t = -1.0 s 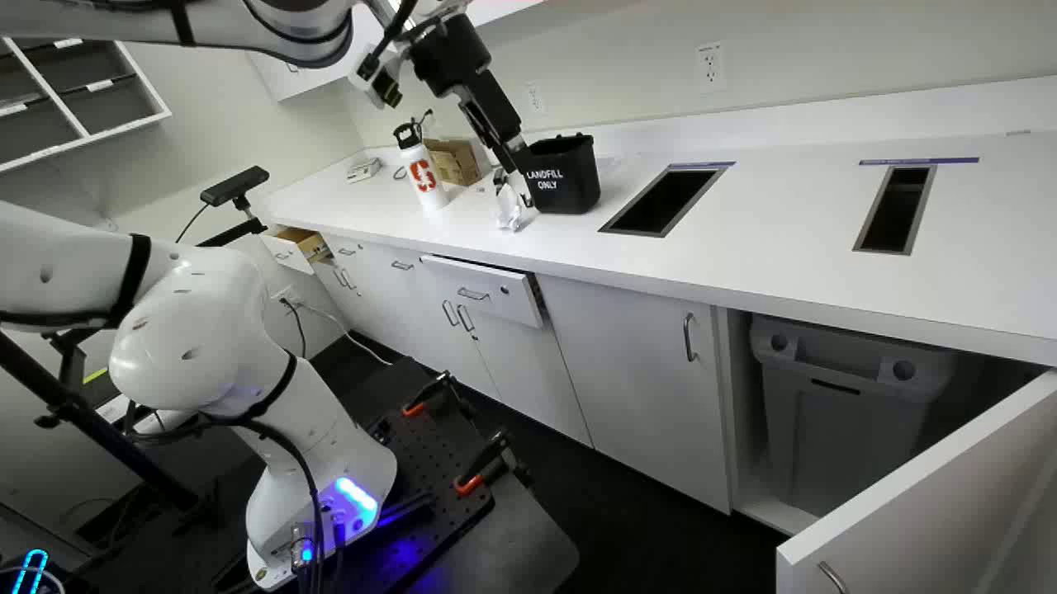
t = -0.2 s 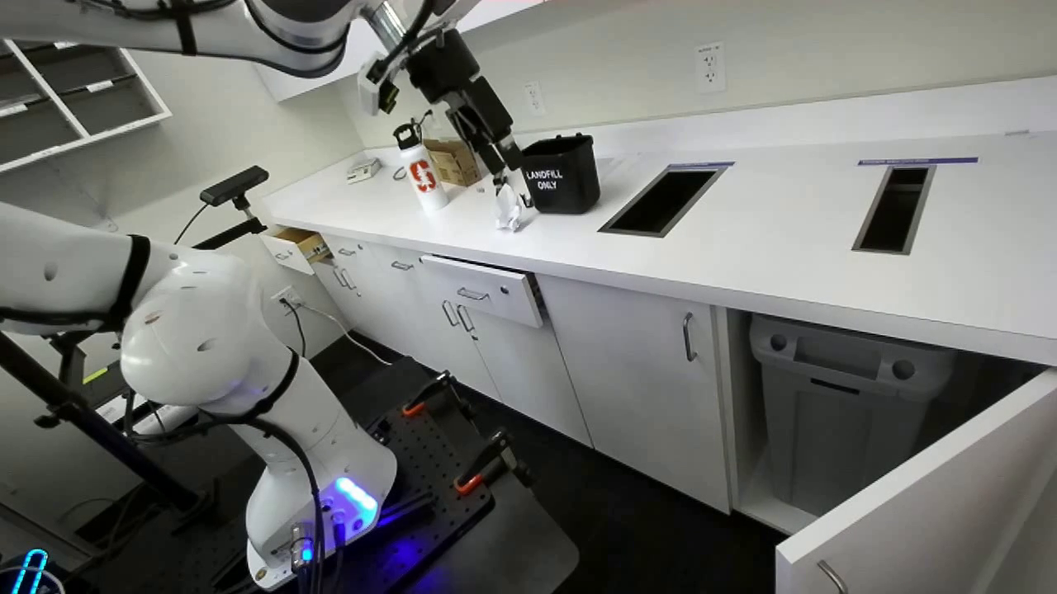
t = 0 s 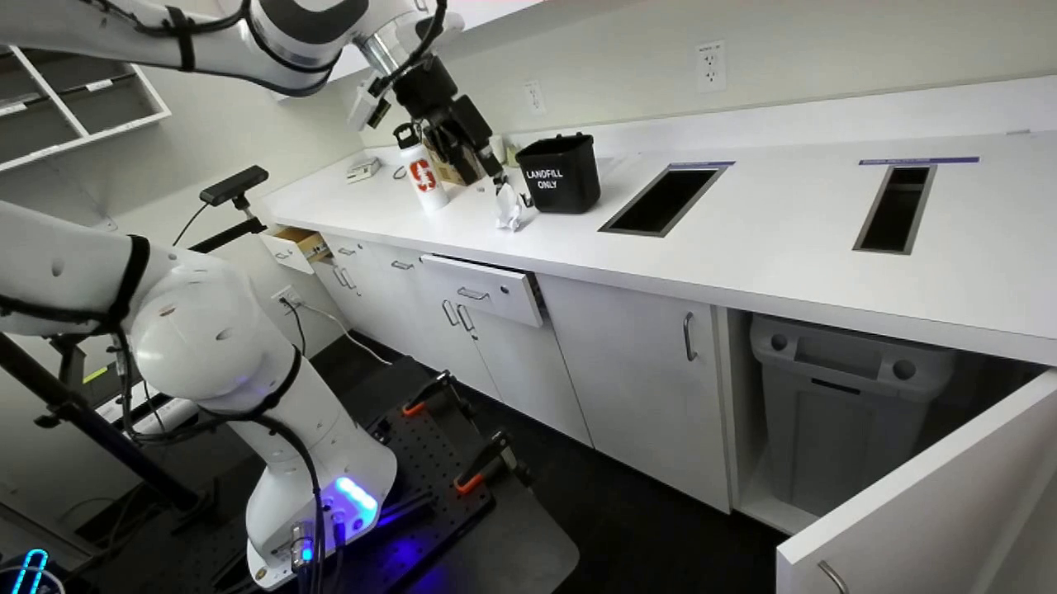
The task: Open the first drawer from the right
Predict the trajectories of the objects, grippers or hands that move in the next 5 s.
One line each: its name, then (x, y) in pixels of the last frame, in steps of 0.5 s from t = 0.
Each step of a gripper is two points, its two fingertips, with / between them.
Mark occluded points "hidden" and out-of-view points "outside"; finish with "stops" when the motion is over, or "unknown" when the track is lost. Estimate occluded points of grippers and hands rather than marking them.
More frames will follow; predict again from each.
gripper: (497, 173)/(474, 181) (437, 211)/(410, 225) (427, 219)/(398, 234) (419, 230)/(388, 248) (397, 267)/(369, 294) (403, 276)/(377, 302) (412, 276)/(391, 307) (417, 295)/(408, 328) (416, 295)/(421, 326) (417, 295)/(422, 326) (432, 293)/(440, 323)

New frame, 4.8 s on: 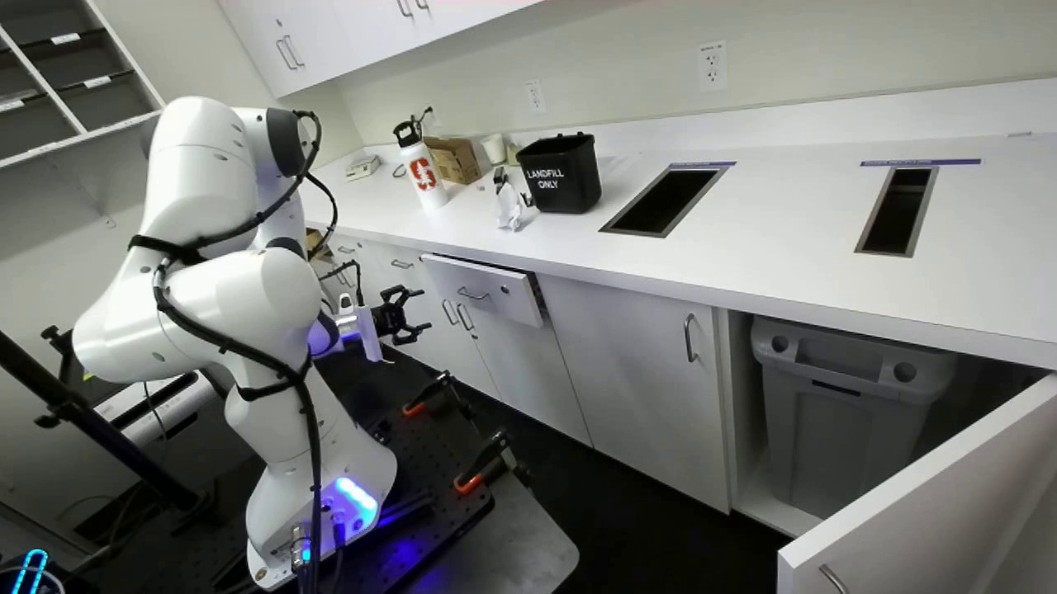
white drawer with metal handle: (484, 289) (484, 289) (484, 289) (484, 289) (484, 289) (484, 289) (482, 290) (479, 292) (468, 301) (456, 311) (451, 317)
gripper: (423, 294)/(429, 325) (440, 290)/(452, 318) (444, 290)/(457, 317) (449, 287)/(462, 311) (457, 284)/(470, 307) (462, 283)/(471, 299) (465, 288)/(467, 291) (460, 292)/(462, 295) (435, 313)/(437, 315) (411, 333)/(413, 335) (402, 338)/(405, 342)

